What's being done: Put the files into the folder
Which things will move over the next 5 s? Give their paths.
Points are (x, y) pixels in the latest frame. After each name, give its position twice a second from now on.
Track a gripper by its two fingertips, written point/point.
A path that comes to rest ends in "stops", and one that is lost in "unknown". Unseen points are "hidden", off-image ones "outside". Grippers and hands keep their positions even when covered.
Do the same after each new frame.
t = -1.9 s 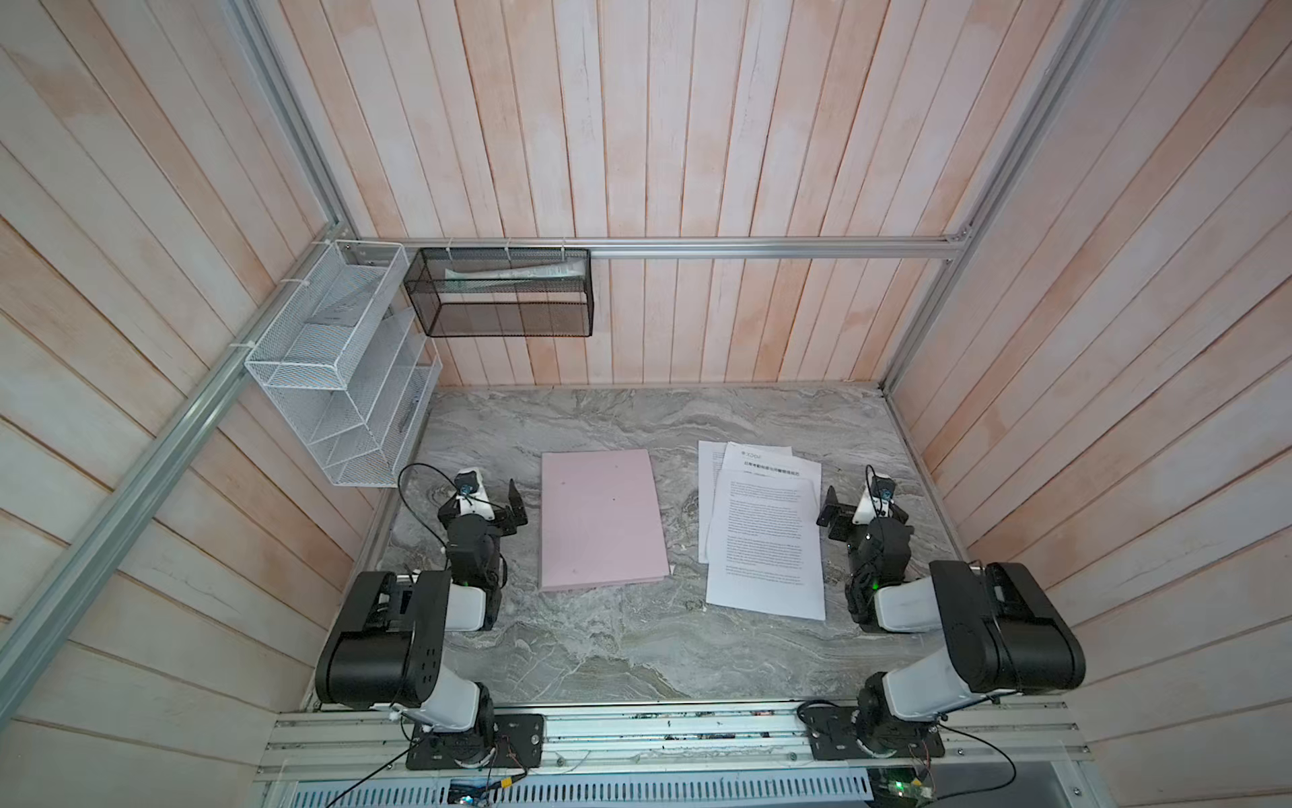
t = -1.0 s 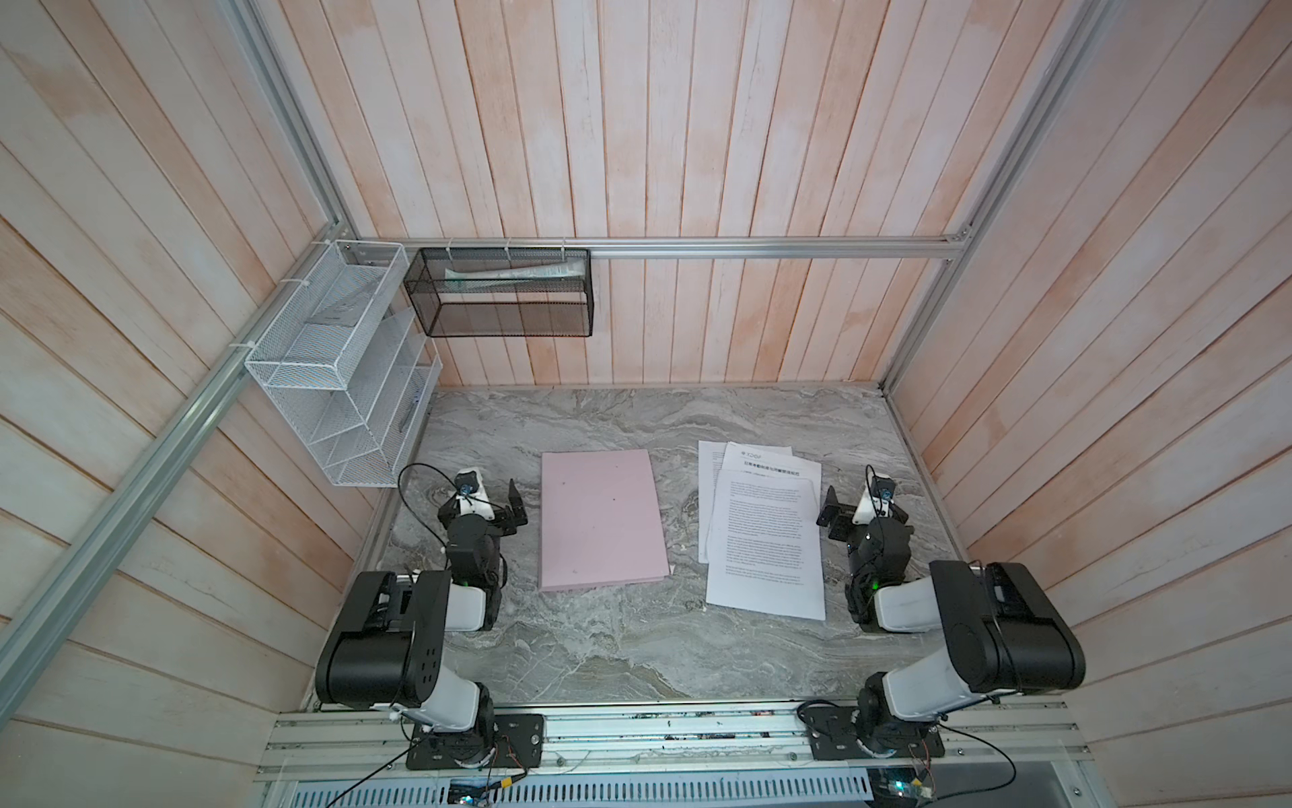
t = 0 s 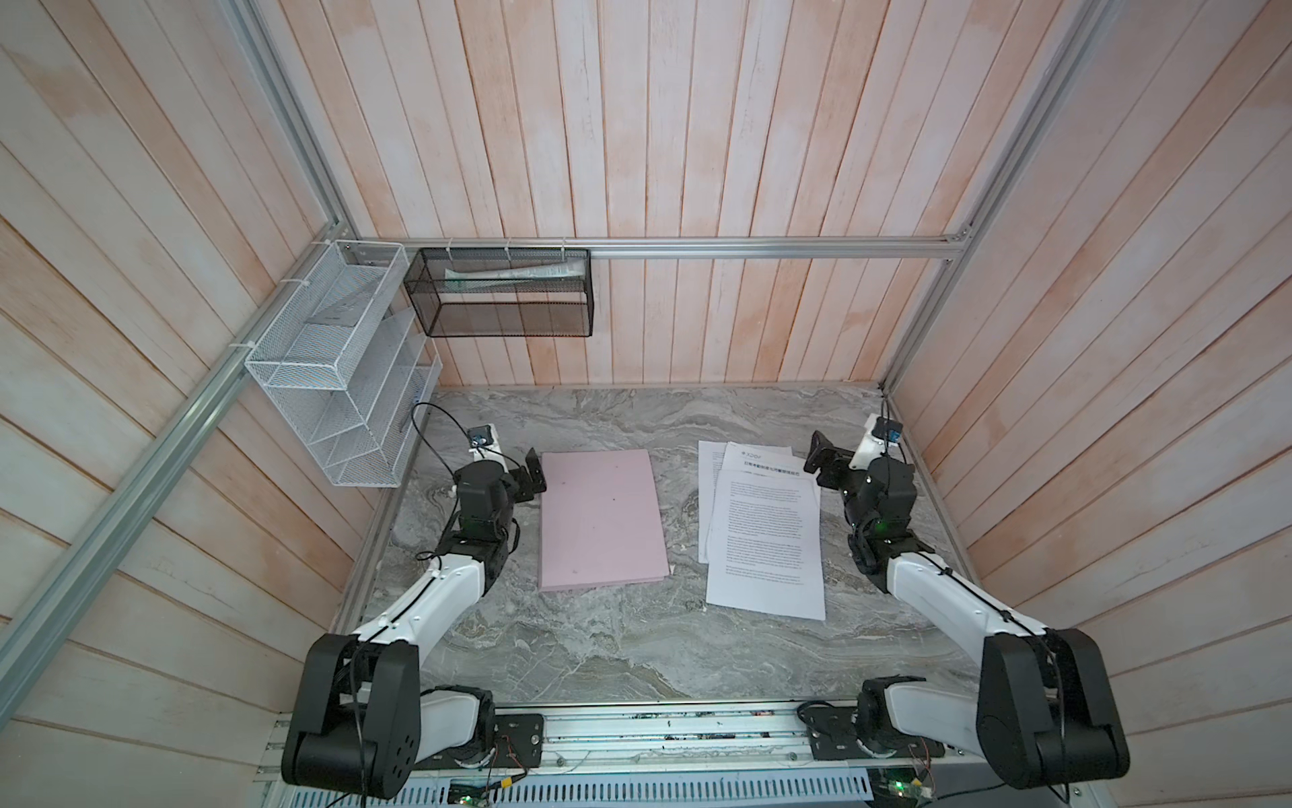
pink folder: (602, 519) (602, 519) (604, 518) (612, 516) (625, 514) (632, 513) (633, 514) (636, 518) (644, 520) (650, 521) (650, 532)
robot's left gripper: (483, 462)/(533, 452) (527, 506)/(568, 492) (543, 522)/(579, 505) (550, 517)/(585, 501) (568, 521)/(606, 510) (585, 507)/(633, 512) (622, 570)/(672, 599) (618, 556)/(653, 574) (628, 552)/(629, 552) (625, 539)/(625, 539) (615, 548)/(615, 548)
robot's right gripper: (817, 433)/(861, 445) (704, 469)/(721, 473) (652, 494)/(665, 500) (648, 502)/(661, 509) (645, 495)/(653, 499) (650, 493)/(650, 493) (649, 492)/(649, 492) (651, 500)/(651, 500) (648, 493)/(653, 496) (694, 459)/(701, 466) (655, 489)/(661, 495)

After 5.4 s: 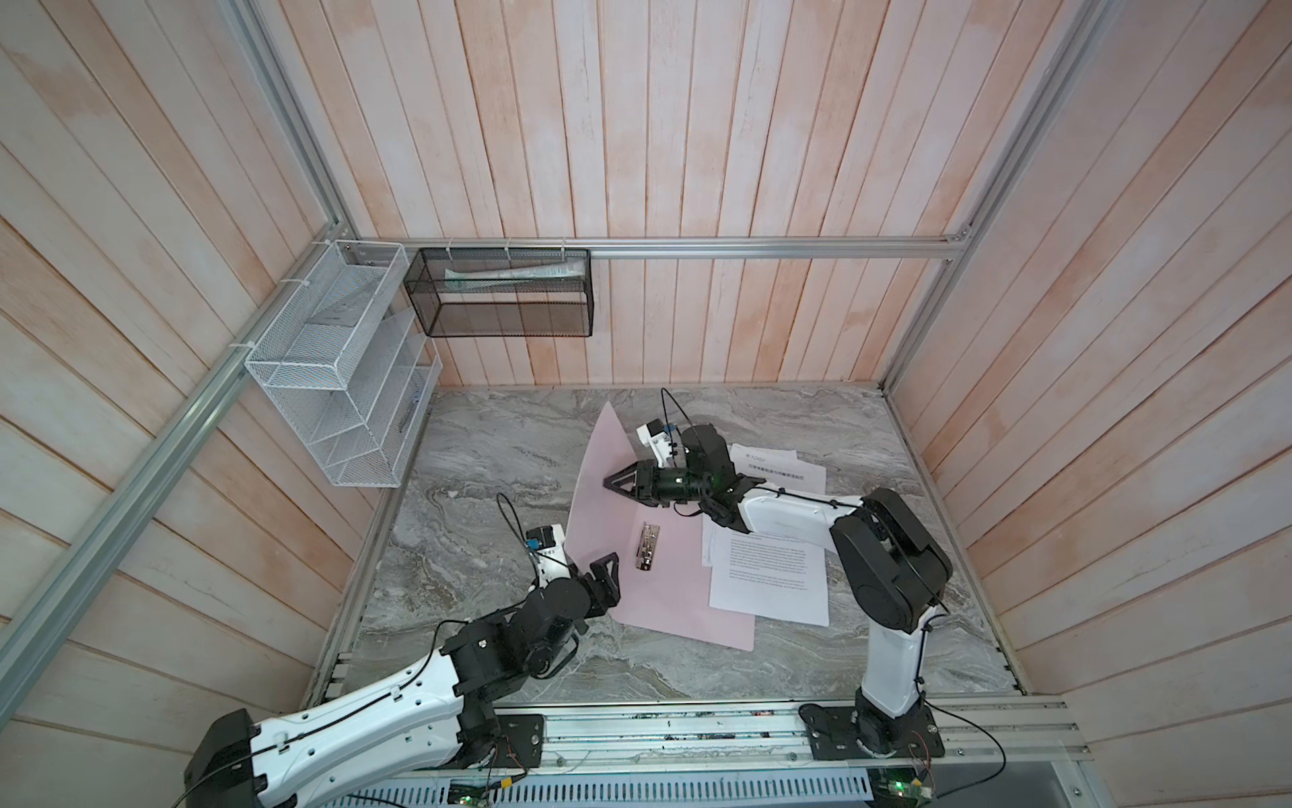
pink folder: (650, 541) (632, 544) (623, 547) (622, 545) (622, 545) (610, 533) (601, 525) stops
robot's left gripper: (576, 566)/(616, 557) (536, 545)/(580, 533) (577, 532)/(628, 532) (593, 529)/(641, 530) (593, 536)/(639, 537) (584, 546)/(629, 545) (590, 550)/(634, 547) (603, 542)/(647, 542) (678, 524)/(720, 533) (713, 528)/(749, 537) (709, 535)/(743, 541)
robot's right gripper: (605, 483)/(612, 486) (556, 481)/(565, 483) (551, 508)/(560, 510) (622, 511)/(635, 513) (642, 544)/(662, 546) (619, 524)/(637, 525) (608, 514)/(625, 512) (655, 513)/(671, 512) (801, 519)/(819, 528) (827, 514)/(839, 524) (805, 539)/(813, 548)

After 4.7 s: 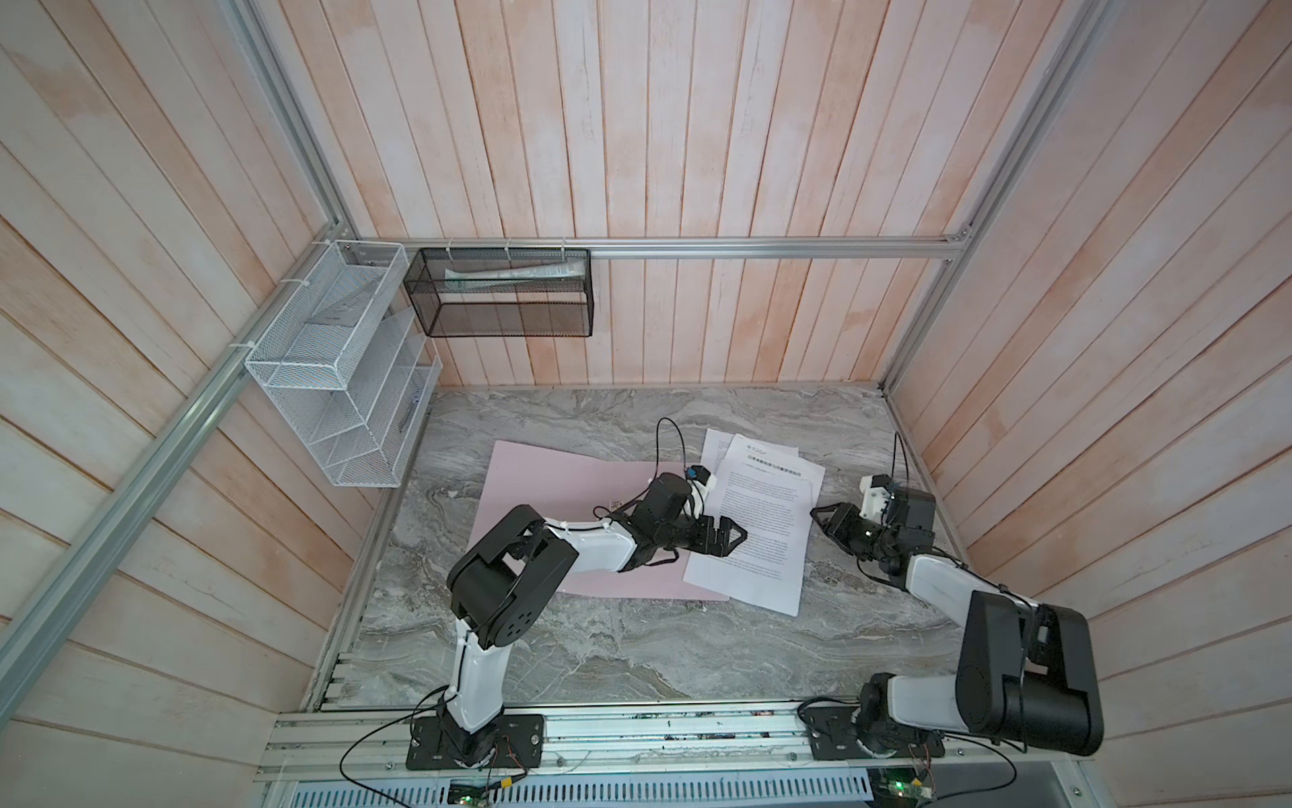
robot's left gripper: (711, 528)/(746, 536) (710, 533)/(744, 540) (711, 533)/(744, 538) (710, 534)/(743, 540) (711, 534)/(743, 539) (714, 533)/(744, 538) (691, 520)/(723, 522) (673, 515)/(704, 515) (669, 534)/(699, 533) stops
robot's right gripper: (813, 512)/(823, 521) (803, 542)/(812, 550) (789, 550)/(797, 557) (785, 553)/(792, 559) (781, 544)/(786, 550) (775, 549)/(778, 552) (776, 540)/(776, 540) (771, 533)/(771, 533) (776, 527)/(789, 540) (790, 487)/(805, 495) (785, 482)/(799, 491)

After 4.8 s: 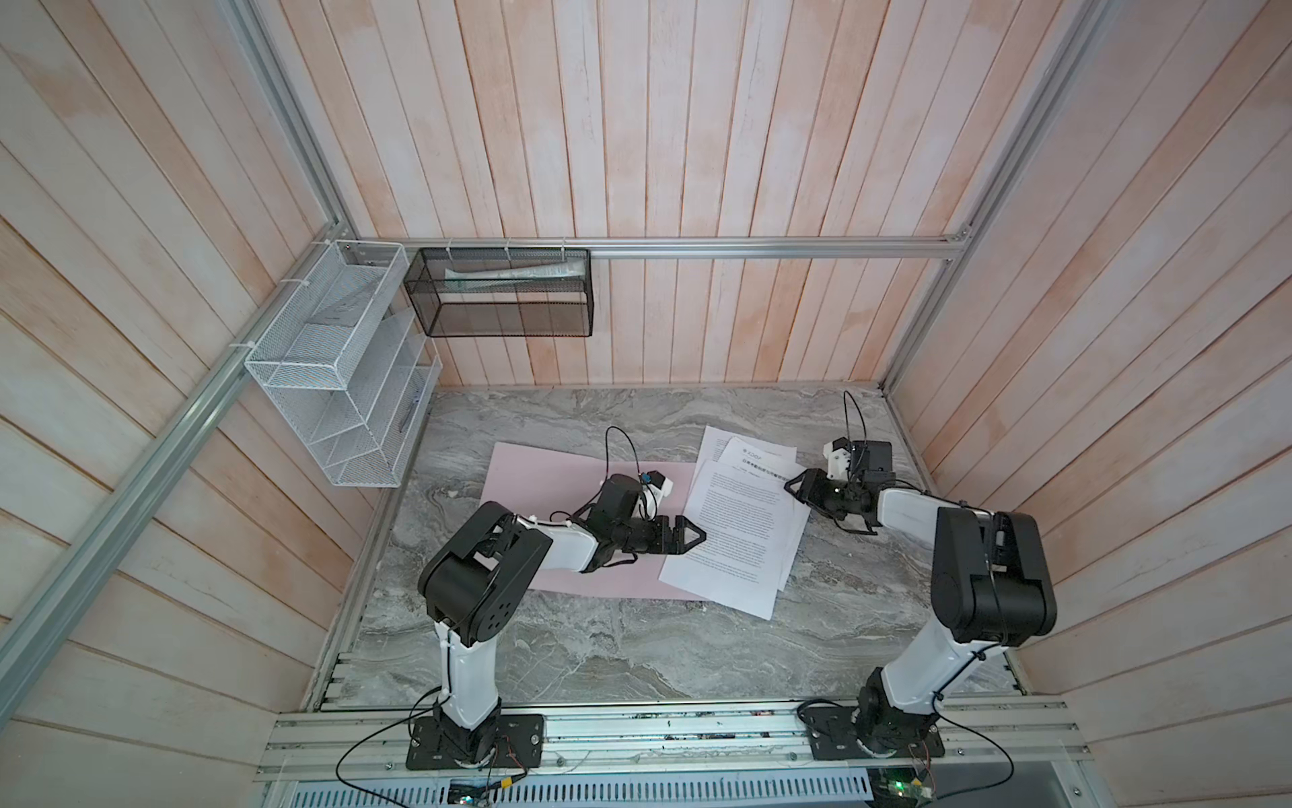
white sheet with dense text: (735, 531) (735, 531) (724, 533) (718, 535) (715, 545) (719, 551) (709, 526) (707, 490) (703, 489) (699, 487) (688, 491)
robot's left gripper: (675, 538)/(705, 537) (680, 534)/(709, 534) (685, 531)/(712, 532) (668, 541)/(693, 540) (663, 576)/(682, 573) (672, 588)/(680, 586) (681, 561)/(681, 561) (681, 523)/(681, 523) (672, 522)/(672, 522) (670, 524)/(670, 524) (657, 532)/(657, 532)
robot's right gripper: (787, 486)/(801, 495) (781, 483)/(795, 491) (765, 491)/(773, 500) (766, 492)/(774, 501) (766, 492)/(774, 501) (765, 492)/(773, 500) (764, 496)/(772, 506) (750, 499)/(757, 510) (752, 486)/(758, 499) (729, 481)/(733, 492) (719, 478)/(719, 478)

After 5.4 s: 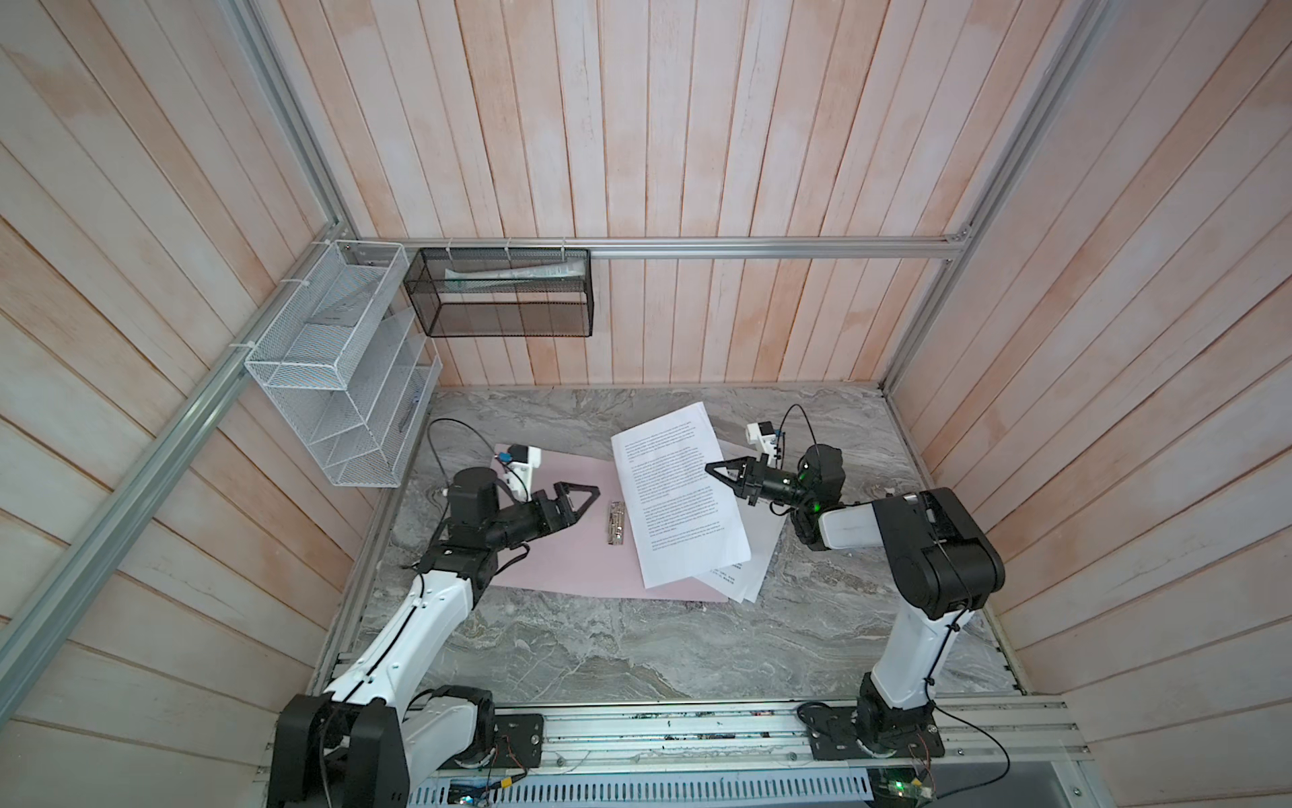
pink folder: (600, 525) (600, 525) (600, 525) (623, 524) (640, 523) stops
white sheet with dense text: (678, 495) (646, 471) (636, 467) (639, 475) (644, 479) (635, 480) (621, 485) (613, 490) (607, 497) (597, 505) (592, 507)
white printed sheet: (727, 519) (727, 519) (727, 519) (746, 518) (761, 517) stops
white printed sheet: (721, 499) (721, 499) (721, 499) (738, 498) (751, 497) stops
robot's left gripper: (571, 504)/(597, 492) (476, 506)/(511, 478) (473, 515)/(500, 488) (513, 505)/(533, 486) (518, 519)/(538, 499) stops
robot's right gripper: (706, 468)/(706, 468) (671, 445)/(671, 445) (660, 442)/(660, 442) (667, 458)/(667, 458) (671, 456)/(671, 456) (667, 454)/(667, 454) (652, 464)/(652, 464) (645, 470)/(645, 470) (640, 473)/(640, 473) (633, 486)/(633, 486) (627, 490)/(627, 490)

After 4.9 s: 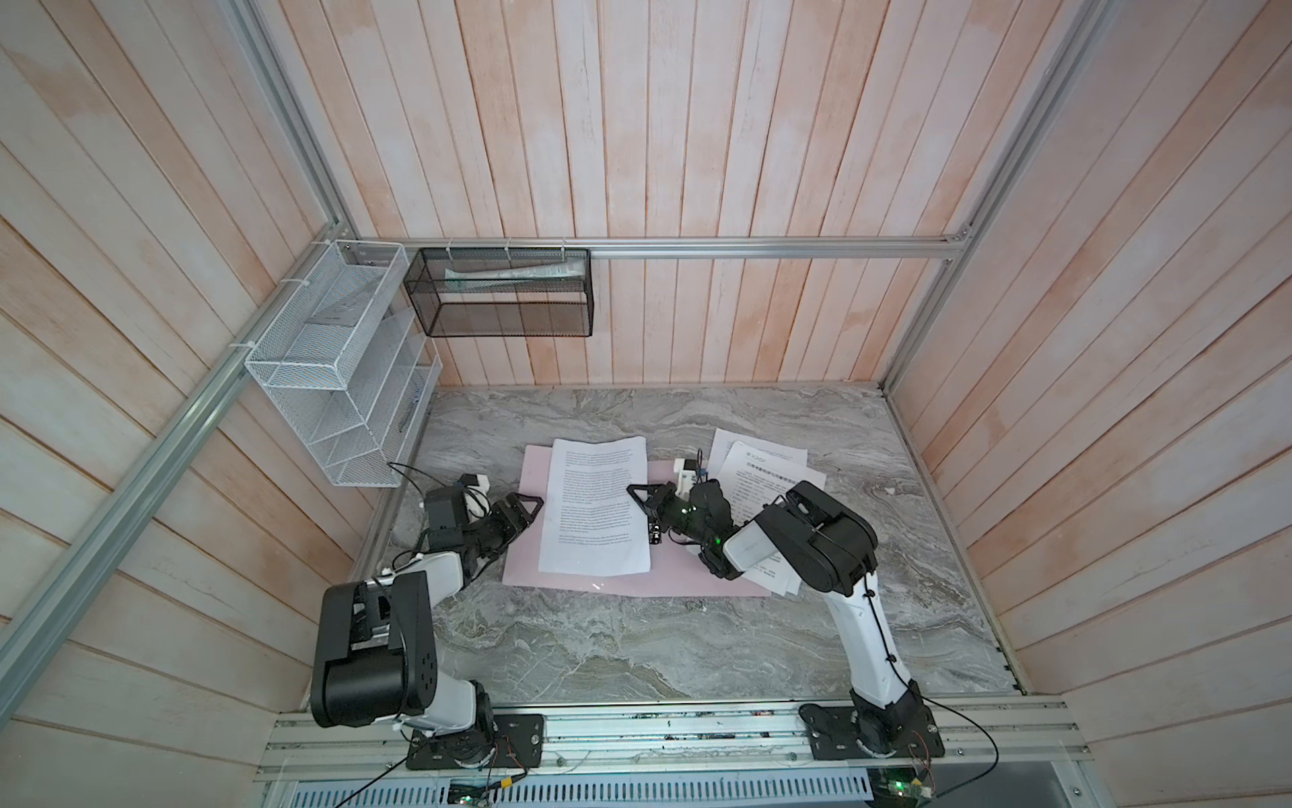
white sheet with dense text: (594, 507) (586, 508) (577, 512) (568, 516) stops
robot's right gripper: (628, 488)/(628, 488) (618, 490)/(618, 490) (608, 496)/(608, 496) (600, 501)/(600, 501) (600, 508)/(605, 515) (609, 533)/(609, 533) (598, 536)/(598, 537) (591, 532)/(594, 535) (601, 524)/(617, 532) (610, 484)/(622, 489) (602, 488)/(617, 492)

